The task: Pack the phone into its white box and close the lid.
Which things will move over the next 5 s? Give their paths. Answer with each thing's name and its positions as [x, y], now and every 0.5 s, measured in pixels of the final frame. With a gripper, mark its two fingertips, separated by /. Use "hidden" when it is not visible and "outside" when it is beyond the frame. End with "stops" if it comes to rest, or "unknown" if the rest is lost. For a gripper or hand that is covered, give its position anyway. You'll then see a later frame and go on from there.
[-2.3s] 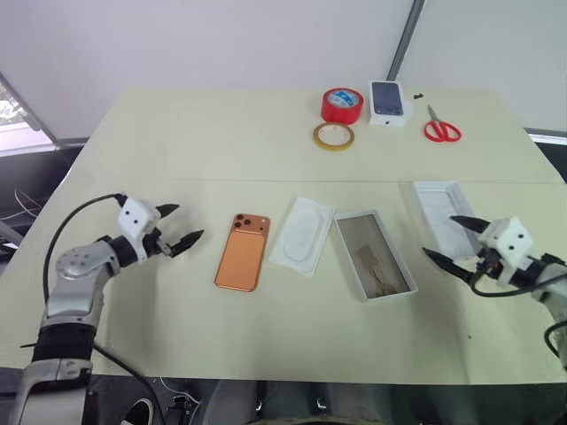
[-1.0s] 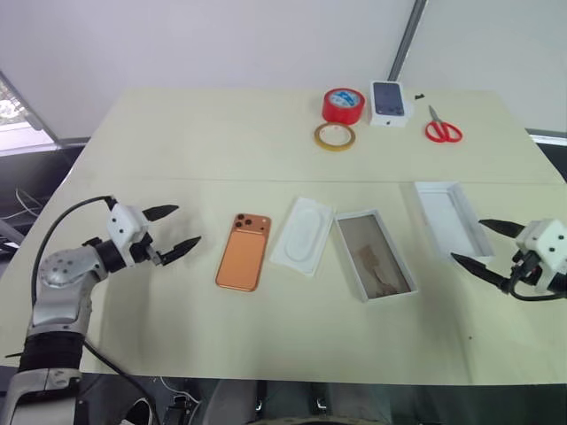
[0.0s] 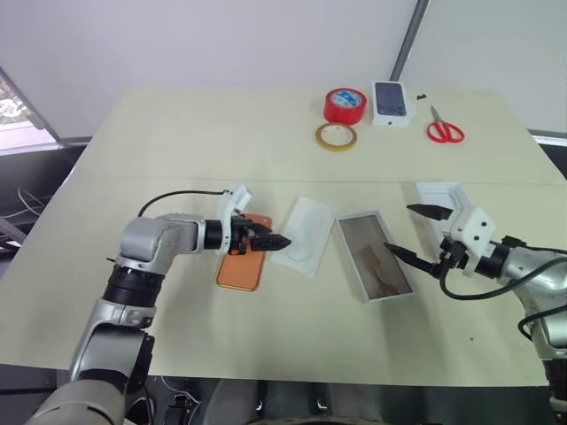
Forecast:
white insert tray: [302, 236] [304, 237] [308, 236] [303, 217] [310, 193] [323, 192] [332, 209] [335, 220] [334, 225] [333, 229] [330, 229]
white box base with brown interior: [375, 256] [375, 256] [375, 256] [373, 255] [354, 237] [341, 226] [339, 227] [336, 227] [334, 230] [333, 232] [330, 232]
left gripper: [291, 242]/[283, 243] [294, 246]/[288, 247] [291, 246]/[289, 247] [288, 230]/[286, 232] [296, 209]/[293, 211] [308, 209]/[304, 211] [324, 216]/[319, 218] [326, 212]/[321, 216] [291, 202]/[299, 211] [255, 192]/[277, 206] [241, 211]/[254, 219]
right gripper: [406, 206]/[384, 243] [402, 206]/[379, 242] [395, 209]/[373, 245] [376, 268]/[371, 286] [341, 270]/[341, 276] [358, 244]/[351, 261] [385, 223]/[373, 247] [374, 201]/[359, 222] [348, 214]/[340, 227] [322, 228]/[320, 232] [290, 222]/[290, 225]

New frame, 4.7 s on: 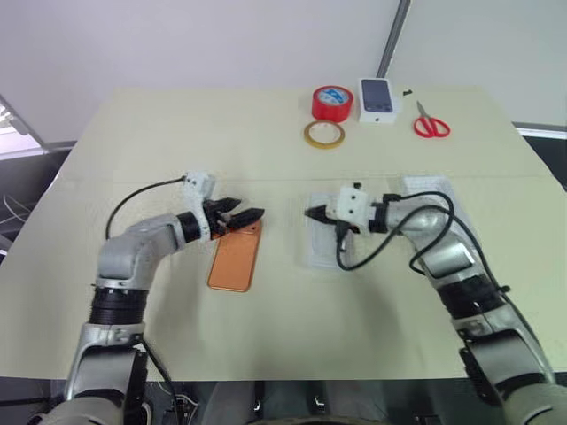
left gripper: [242, 200]/[265, 210] [241, 218]/[247, 225] [240, 236]/[229, 241] [246, 230]/[234, 238] [253, 236]/[243, 241] [270, 237]/[258, 242] [260, 236]/[250, 242] [256, 243]/[251, 246] [252, 244]/[248, 247] [252, 241]/[248, 244] [254, 240]/[251, 243]
right gripper: [304, 212]/[304, 214] [281, 229]/[281, 232] [259, 247]/[259, 251] [263, 246]/[263, 250] [265, 244]/[265, 248] [260, 243]/[260, 247] [260, 243]/[260, 246] [260, 243]/[260, 246] [259, 242]/[259, 245] [287, 248]/[287, 261] [325, 259]/[324, 285]

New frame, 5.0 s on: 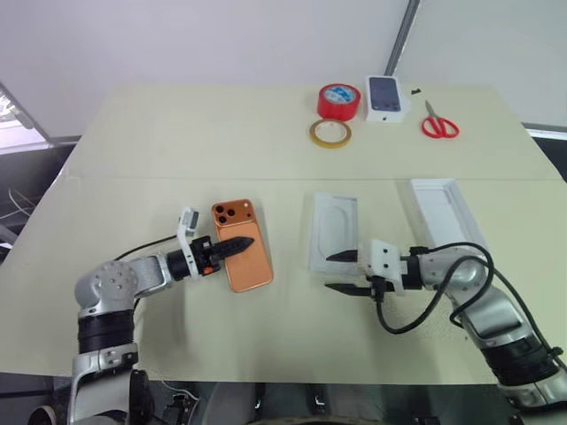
orange phone: [242, 245] [245, 245] [259, 206] [277, 222] [291, 234] [289, 235] [290, 237] [297, 240] [304, 238] [298, 238] [299, 241]
white insert tray: [335, 229] [333, 229] [299, 236] stops
white box base with brown interior: [335, 232] [333, 232] [299, 239] stops
left gripper: [254, 240]/[251, 243] [258, 240]/[253, 243] [272, 202]/[268, 205] [292, 216]/[287, 218] [312, 222]/[301, 228] [313, 221]/[299, 228] [312, 224]/[297, 230] [314, 236]/[299, 239] [319, 240]/[303, 243] [305, 243]/[291, 244] [283, 229]/[270, 233]
right gripper: [325, 259]/[324, 285] [327, 267]/[326, 271] [294, 274]/[294, 282] [319, 257]/[316, 276] [338, 243]/[333, 271] [327, 240]/[321, 268] stops

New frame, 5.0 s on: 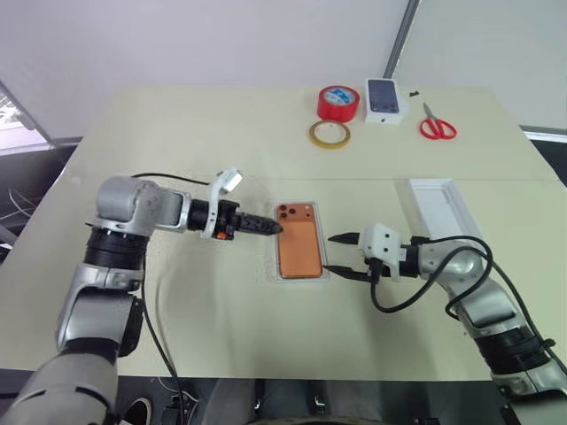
orange phone: [299, 241] [303, 241] [330, 243] [384, 251] [383, 252] [383, 252] [381, 251] [383, 251] [386, 251] stops
white insert tray: [300, 240] [304, 240] [331, 243] [384, 251] [384, 252] [384, 252] [382, 251] [384, 251] [387, 251] stops
white box base with brown interior: [300, 242] [304, 242] [332, 245] [385, 253] [384, 254] [385, 254] [383, 253] [384, 253] [388, 252] stops
left gripper: [283, 229]/[270, 233] [256, 230]/[253, 232] [305, 243]/[302, 245] [356, 247]/[353, 249] [349, 243]/[346, 244] [313, 207]/[324, 233] [295, 206]/[301, 247] [286, 217]/[291, 260] [287, 210]/[295, 254] [286, 206]/[297, 250] [290, 205]/[301, 247]
right gripper: [327, 239]/[322, 267] [336, 232]/[335, 235] [355, 242]/[355, 246] [410, 250]/[411, 253] [420, 239]/[421, 241] [415, 220]/[418, 224] [411, 228]/[415, 232] [402, 243]/[409, 244] [404, 233]/[413, 234] [413, 229]/[423, 229] [422, 238]/[430, 237]

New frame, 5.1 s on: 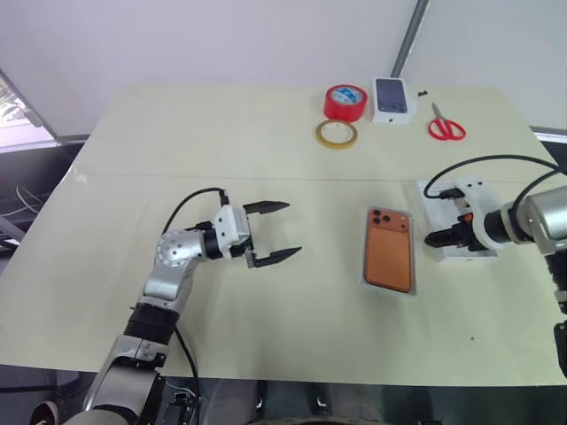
white box lid with phone picture: [456, 222] [445, 211] [415, 210] [378, 218] [345, 221] [360, 229] [376, 236] [379, 251] [378, 251] [383, 251] [389, 249]
left gripper: [291, 205]/[302, 247] [291, 201]/[303, 243] [294, 199]/[307, 238] [299, 199]/[315, 234] [307, 204]/[317, 224] [328, 214]/[334, 227] [349, 224]/[351, 229] [373, 232]/[373, 235] [352, 228]/[351, 230] [350, 238]/[349, 240] [358, 232]/[357, 235]
right gripper: [424, 240]/[431, 239] [423, 229]/[428, 229] [400, 228]/[404, 230] [367, 237]/[371, 240] [337, 241]/[340, 244] [366, 233]/[370, 237] [395, 225]/[399, 229] [439, 212]/[443, 218] [418, 222]/[420, 226] [406, 232]/[408, 235] [415, 233]/[416, 237]

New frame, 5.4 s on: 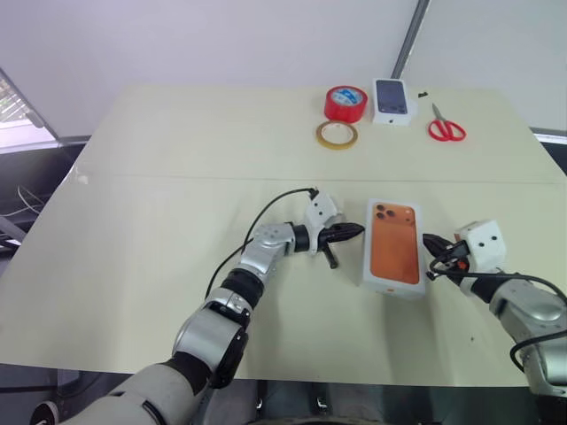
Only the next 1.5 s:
left gripper: [364, 228]/[364, 230] [380, 208]/[380, 210] [394, 199]/[393, 202] [382, 233]/[381, 236]
right gripper: [423, 235]/[423, 238] [425, 231]/[426, 235] [410, 239]/[411, 242] [380, 273]/[381, 275]

